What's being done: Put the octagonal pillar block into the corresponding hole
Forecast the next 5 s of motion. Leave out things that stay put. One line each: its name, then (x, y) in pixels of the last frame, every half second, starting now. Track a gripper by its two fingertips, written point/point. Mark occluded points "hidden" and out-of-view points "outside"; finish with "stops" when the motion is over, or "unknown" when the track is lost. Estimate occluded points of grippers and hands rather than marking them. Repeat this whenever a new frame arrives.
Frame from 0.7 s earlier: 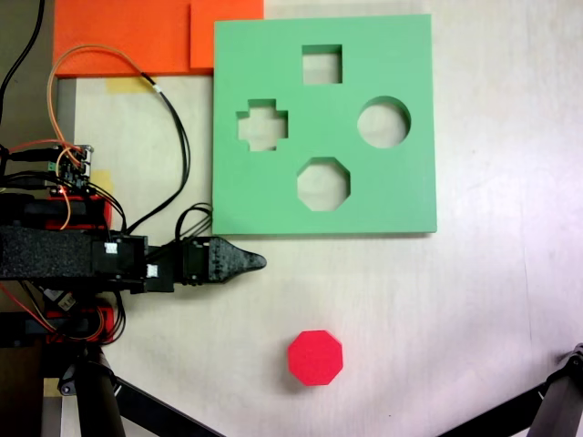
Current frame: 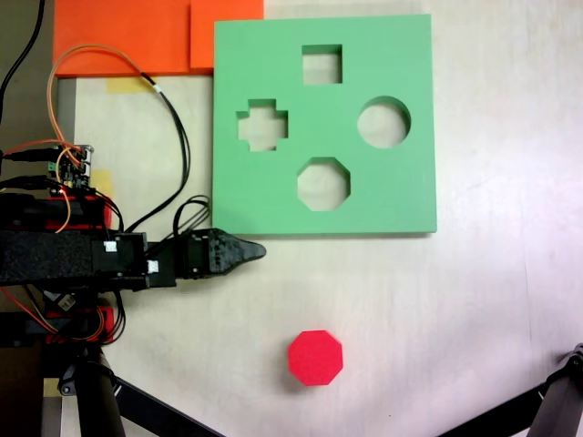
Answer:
red octagonal block: (315, 358) (315, 358) (315, 358) (315, 358) (315, 358) (315, 358) (318, 356) (320, 347) (320, 281) (321, 201) (321, 171)
black robot gripper: (263, 251)/(265, 250) (270, 272)/(270, 287) (277, 293)/(275, 324) (289, 314)/(284, 369) (307, 330)/(300, 409) (315, 334)/(310, 417) (317, 333)/(314, 389) (316, 321)/(312, 371) (313, 253)/(312, 304) (311, 172)/(312, 223) (310, 140)/(311, 192)

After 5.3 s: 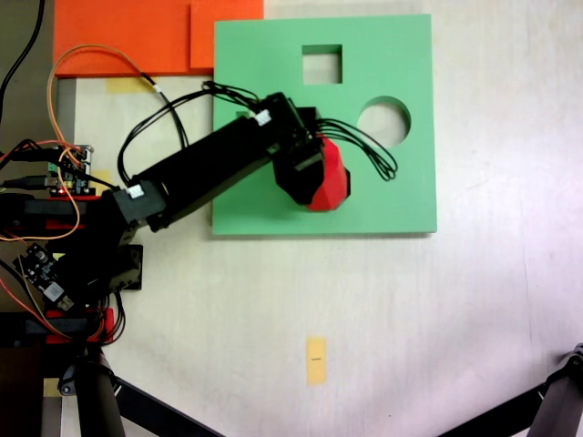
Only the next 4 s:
black robot gripper: (312, 142)/(312, 195) (316, 140)/(313, 194) (321, 138)/(319, 192) (323, 139)/(323, 204) (322, 138)/(322, 216) (233, 164)/(246, 229) (292, 263)/(310, 283) (265, 281)/(266, 283) (262, 280)/(264, 280)

